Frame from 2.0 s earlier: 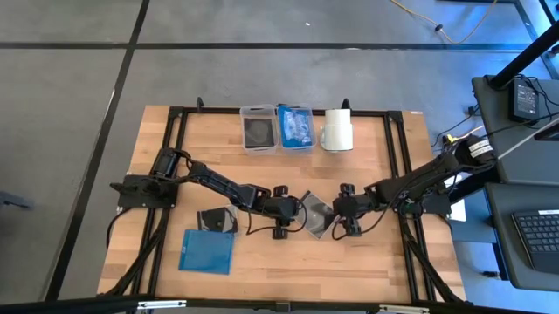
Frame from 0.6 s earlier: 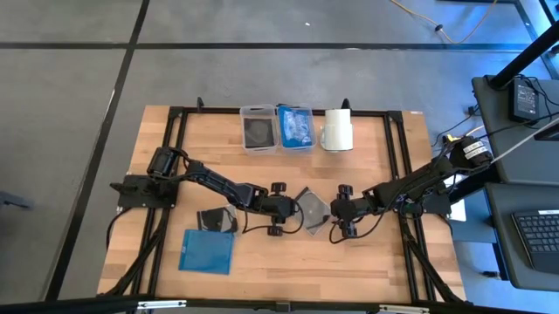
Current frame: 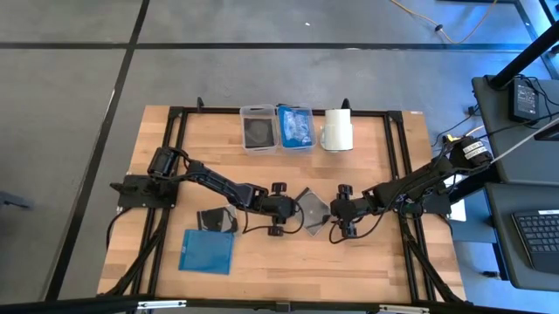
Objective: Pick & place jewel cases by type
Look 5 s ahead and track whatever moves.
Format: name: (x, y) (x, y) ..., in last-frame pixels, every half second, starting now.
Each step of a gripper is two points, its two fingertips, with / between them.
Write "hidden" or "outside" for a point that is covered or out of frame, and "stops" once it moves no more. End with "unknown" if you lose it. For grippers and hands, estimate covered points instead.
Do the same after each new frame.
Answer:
robot's left gripper: (291, 208)/(291, 215) (290, 202)/(288, 218) (285, 201)/(287, 215) (286, 202)/(286, 217) (286, 203)/(285, 218) (290, 205)/(287, 220) (292, 207)/(289, 220) (293, 207)/(290, 220) (294, 205)/(290, 218) (295, 205)/(292, 219) (303, 205)/(299, 219)

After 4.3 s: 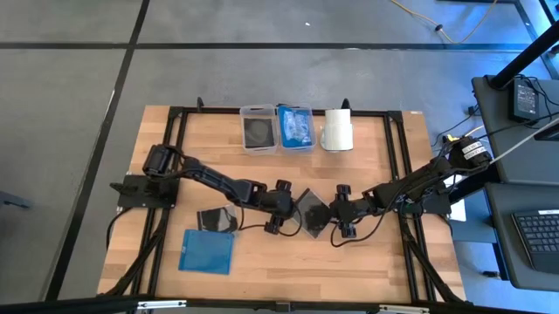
black jewel case: (312, 213) (313, 213) (315, 213) (316, 213) (316, 214) (315, 217) (314, 218) (314, 219) (313, 214) (300, 195) (267, 159)
robot's left gripper: (295, 205)/(291, 218) (300, 205)/(296, 219) (306, 201)/(301, 214) (312, 201)/(305, 211) (313, 208)/(305, 215) (311, 213)/(307, 216) (305, 219)/(303, 220) (304, 222)/(303, 222) (303, 218)/(303, 219) (291, 200)/(290, 201) (264, 164)/(263, 165)
robot's right gripper: (329, 220)/(328, 205) (329, 220)/(328, 205) (328, 218)/(326, 203) (328, 219)/(326, 204) (328, 219)/(326, 204) (328, 219)/(326, 204) (328, 219)/(326, 205) (328, 219)/(326, 204) (331, 204)/(332, 189) (335, 187)/(340, 172) (337, 181)/(343, 166)

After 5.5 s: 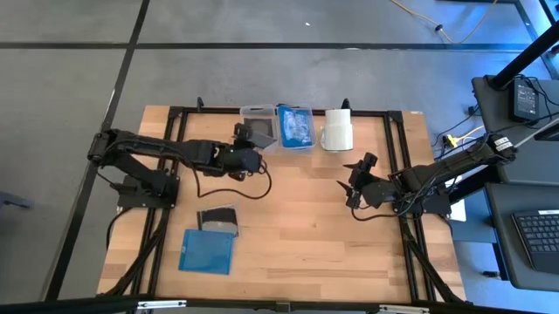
robot's left gripper: (253, 143)/(253, 145) (250, 133)/(250, 135) (260, 136)/(259, 138) (263, 137)/(262, 140) (270, 138)/(267, 146) (271, 132)/(270, 143) (263, 162)/(265, 174) (235, 195)/(242, 203) (208, 212)/(219, 216) (190, 213)/(202, 213) (184, 218)/(195, 218)
robot's right gripper: (337, 181)/(343, 166) (337, 176)/(344, 162) (337, 174)/(345, 160) (337, 175)/(345, 160) (337, 175)/(344, 161) (337, 175)/(345, 161) (336, 180)/(342, 166) (320, 185)/(325, 170) (308, 211)/(307, 195) (308, 217)/(306, 200) (308, 216)/(305, 200)

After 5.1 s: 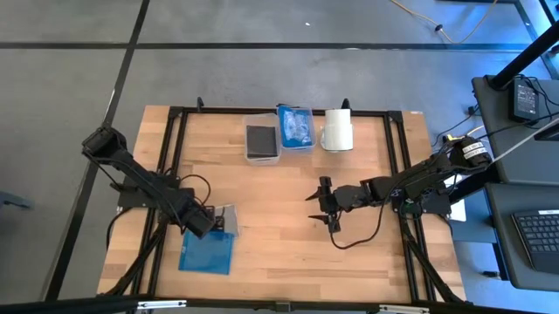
black jewel case: (218, 223) (218, 223) (227, 221) (240, 222) (244, 222) stops
robot's left gripper: (185, 219)/(197, 218) (189, 217)/(200, 216) (203, 207)/(213, 207) (221, 203)/(231, 204) (226, 202)/(236, 202) (237, 198)/(246, 199) (238, 196)/(247, 201) (242, 188)/(251, 193) (249, 186)/(257, 193) stops
robot's right gripper: (308, 216)/(305, 200) (308, 216)/(305, 200) (308, 216)/(305, 200) (308, 216)/(305, 200) (307, 216)/(305, 200) (299, 225)/(295, 209) (276, 235)/(272, 219) (264, 234)/(260, 218) (263, 228)/(261, 213) (262, 227)/(261, 211) (264, 223)/(263, 209)

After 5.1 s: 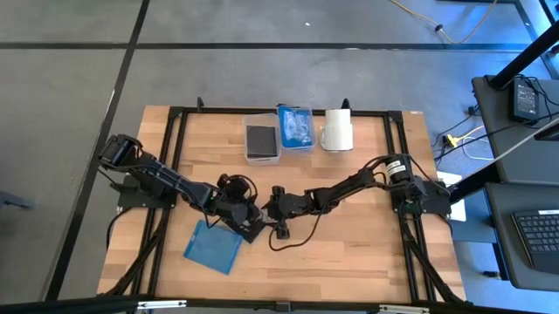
black jewel case: (246, 220) (251, 217) (254, 215) (266, 211) stops
robot's left gripper: (250, 187)/(257, 195) (249, 205)/(254, 214) (244, 222)/(246, 232) (234, 213)/(238, 224) (239, 212)/(242, 223) (239, 206)/(242, 216) (241, 205)/(244, 216) (242, 207)/(244, 218) (241, 219)/(243, 230) (243, 216)/(245, 227) (247, 214)/(248, 224)
robot's right gripper: (265, 223)/(264, 208) (271, 217)/(270, 203) (274, 216)/(273, 201) (287, 204)/(286, 189) (293, 206)/(291, 191) (293, 206)/(291, 192) (295, 206)/(293, 192) (296, 207)/(294, 193) (297, 209)/(294, 195) (294, 212)/(291, 199) (292, 213)/(288, 200)

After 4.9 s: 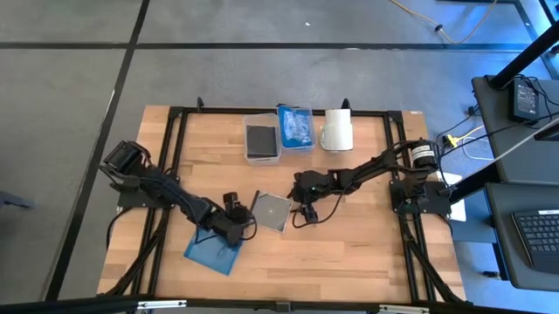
black jewel case: (270, 211) (271, 211) (271, 210) (271, 207) (271, 206) (271, 205) (272, 206) (274, 206) (274, 200) (269, 175) (263, 147)
robot's left gripper: (245, 213)/(247, 224) (251, 212)/(253, 223) (253, 209)/(253, 221) (255, 198)/(255, 209) (255, 192)/(257, 202) (260, 200)/(260, 207) (260, 205)/(260, 206) (262, 207)/(262, 208) (262, 205)/(262, 206) (257, 178)/(257, 179) (244, 151)/(244, 152)
robot's right gripper: (292, 213)/(288, 200) (291, 214)/(288, 200) (291, 214)/(288, 200) (291, 213)/(288, 200) (291, 213)/(287, 200) (291, 213)/(288, 200) (291, 214)/(288, 200) (291, 208)/(289, 194) (309, 190)/(311, 176) (324, 177)/(330, 163) (324, 179)/(330, 165)

